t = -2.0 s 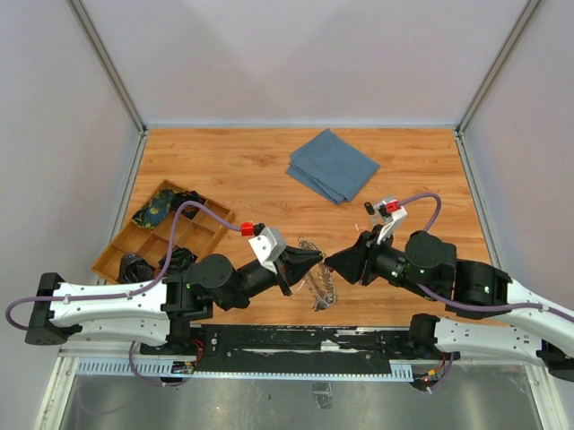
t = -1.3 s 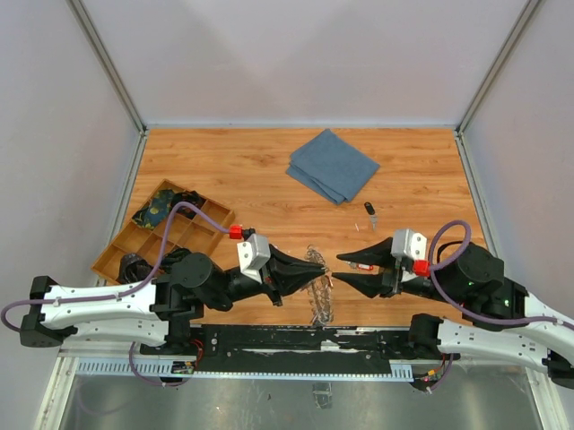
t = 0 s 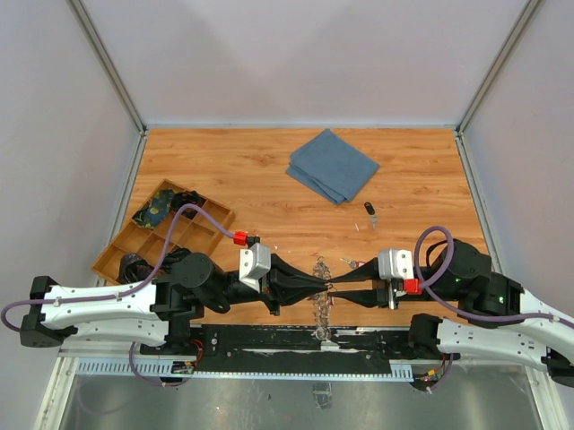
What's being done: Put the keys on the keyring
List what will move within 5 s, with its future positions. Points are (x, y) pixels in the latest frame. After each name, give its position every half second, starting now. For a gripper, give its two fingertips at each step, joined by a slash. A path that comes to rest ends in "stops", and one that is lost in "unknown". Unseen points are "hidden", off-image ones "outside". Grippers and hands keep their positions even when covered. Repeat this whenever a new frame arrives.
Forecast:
large metal keyring with tagged keys: (322, 297) (324, 299) (326, 294) (333, 294) (341, 292) (340, 294) (339, 294) (339, 292) (334, 290) stops
robot's left gripper: (328, 285)/(328, 285) (328, 286)/(328, 286) (327, 281)/(327, 285) (321, 272)/(323, 282) (324, 266)/(331, 288) (334, 273)/(339, 289) (339, 274)/(342, 283) (341, 280)/(341, 280) (338, 276)/(338, 276) stops
robot's right gripper: (326, 293)/(326, 283) (327, 291)/(326, 288) (331, 285)/(331, 284) (344, 282)/(344, 281) (349, 279)/(349, 278) (346, 279)/(346, 279) (344, 281)/(344, 280) stops

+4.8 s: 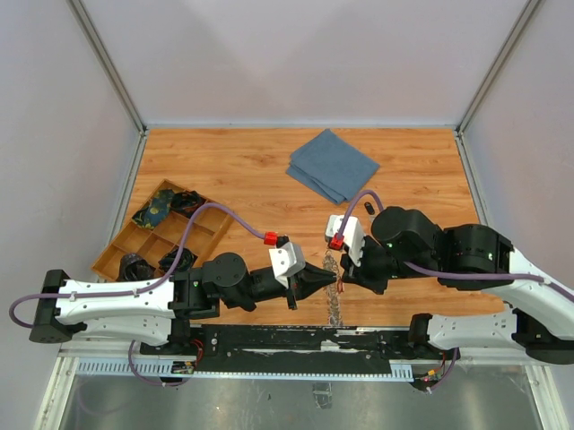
large metal keyring with tagged keys: (333, 288) (330, 296) (330, 289) (331, 289) (332, 291) (330, 289) (329, 290) (313, 274) (299, 268) (293, 267) (314, 270)
robot's left gripper: (336, 277)/(336, 277) (335, 279)/(335, 279) (336, 275)/(336, 275) (335, 274)/(335, 274) (335, 275)/(335, 275) (336, 275)/(336, 275) (332, 272)/(332, 272) (314, 254)/(314, 254) (291, 240)/(291, 240) (302, 244)/(302, 244) (318, 248)/(318, 248)
robot's right gripper: (343, 279)/(343, 279) (339, 282)/(339, 281) (342, 271)/(342, 271) (341, 269)/(342, 269) (337, 272)/(337, 272) (344, 269)/(347, 265) (357, 259)/(369, 247) (350, 256)/(367, 242) (355, 249)/(373, 238) (358, 254)/(377, 244) (359, 269)/(376, 260)

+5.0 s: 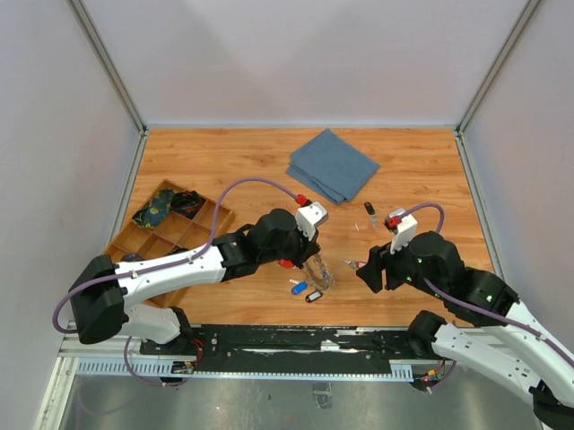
large metal keyring with tagged keys: (316, 271) (317, 272) (318, 273) (318, 273) (318, 273) (319, 274) (319, 274) (318, 275) (322, 278) (328, 272) (332, 256)
robot's left gripper: (319, 248)/(319, 248) (319, 250)/(319, 250) (321, 254)/(321, 254) (321, 253)/(321, 253) (321, 253)/(321, 253) (321, 253)/(321, 253) (321, 253)/(321, 253) (320, 253)/(320, 253) (314, 254)/(315, 255) (302, 241)/(310, 252) (300, 242)/(314, 259)
robot's right gripper: (358, 270)/(375, 261) (335, 269)/(347, 266) (344, 269)/(357, 267) (331, 276)/(339, 275) (330, 272)/(336, 272) (327, 269)/(332, 270) (326, 269)/(329, 269) (326, 269)/(327, 269) (328, 267)/(328, 267) (330, 260)/(330, 260) (339, 236)/(339, 236)

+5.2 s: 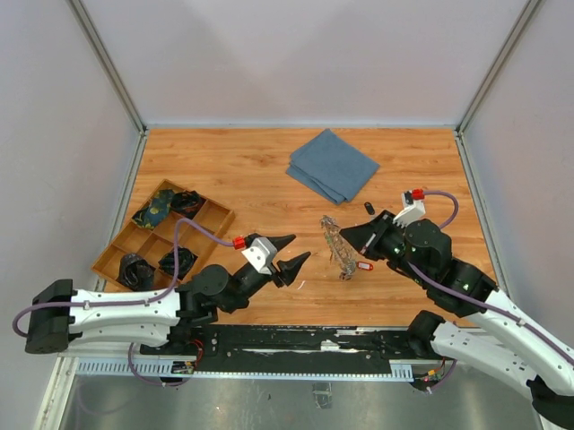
large metal keyring with tagged keys: (338, 247) (339, 247) (338, 247) (337, 247) (337, 249) (331, 245) (322, 246) (315, 257) (312, 278) (311, 280) (309, 283)
robot's left gripper: (296, 236)/(310, 251) (312, 235)/(324, 248) (322, 234)/(330, 244) (327, 231)/(335, 239) (332, 231)/(336, 235) (333, 231)/(333, 231) (328, 232)/(328, 232) (319, 250)/(319, 250) (318, 284)/(318, 284) (310, 270)/(310, 270) (303, 268)/(303, 268)
robot's right gripper: (343, 230)/(343, 230) (345, 227)/(345, 227) (345, 228)/(345, 228) (345, 228)/(345, 229) (344, 229)/(344, 230) (344, 230)/(345, 230) (347, 228)/(353, 228) (350, 245)/(357, 233) (336, 274)/(337, 264) (330, 273)/(330, 264) (315, 265)/(316, 258)

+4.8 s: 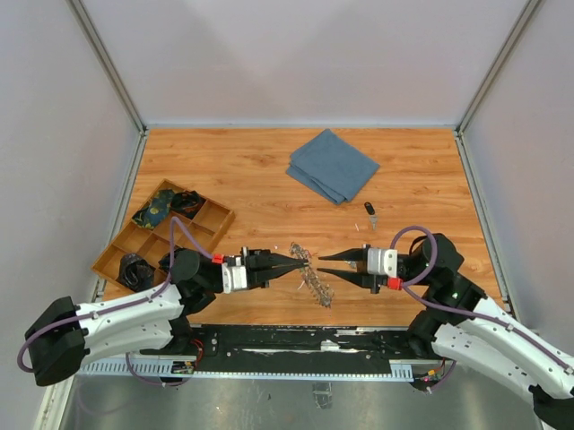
large metal keyring with tagged keys: (311, 274) (306, 294) (305, 279) (308, 287) (306, 289) (317, 280) (323, 271) (319, 272) (319, 267) (310, 285) (305, 288)
robot's left gripper: (307, 264)/(307, 264) (302, 272)/(302, 272) (304, 274)/(304, 274) (304, 275)/(304, 275) (302, 269)/(302, 274) (306, 258)/(306, 269) (319, 256)/(320, 268) (320, 252)/(322, 260) (321, 257)/(321, 257) (309, 273)/(309, 273) (304, 276)/(304, 276)
robot's right gripper: (318, 268)/(318, 259) (315, 270)/(315, 261) (309, 276)/(308, 268) (305, 278)/(305, 273) (307, 268)/(307, 268) (319, 264)/(319, 263) (323, 259)/(323, 259) (323, 258)/(323, 258) (321, 257)/(321, 255) (321, 271)/(321, 257) (312, 278)/(312, 267)

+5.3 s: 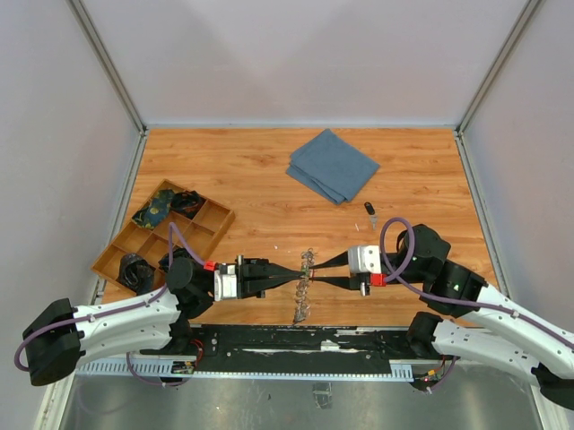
large metal keyring with tagged keys: (304, 287) (305, 288) (306, 289) (316, 266) (312, 268) (309, 273) (307, 275) (302, 274) (307, 258) (310, 260) (310, 262)
robot's left gripper: (304, 276)/(304, 276) (304, 276)/(304, 276) (304, 275)/(304, 276) (301, 267)/(302, 276) (309, 256)/(311, 267) (312, 254)/(313, 260) (314, 257)/(314, 257) (307, 258)/(307, 258) (302, 244)/(302, 244) (304, 234)/(304, 234) (305, 240)/(305, 240)
robot's right gripper: (309, 278)/(308, 270) (307, 276)/(306, 271) (305, 274)/(305, 274) (319, 258)/(319, 257) (318, 255)/(318, 255) (316, 258)/(316, 257) (317, 261)/(317, 255) (334, 243)/(340, 229) (366, 216)/(379, 210) (376, 217)/(387, 219) (373, 215)/(382, 217)

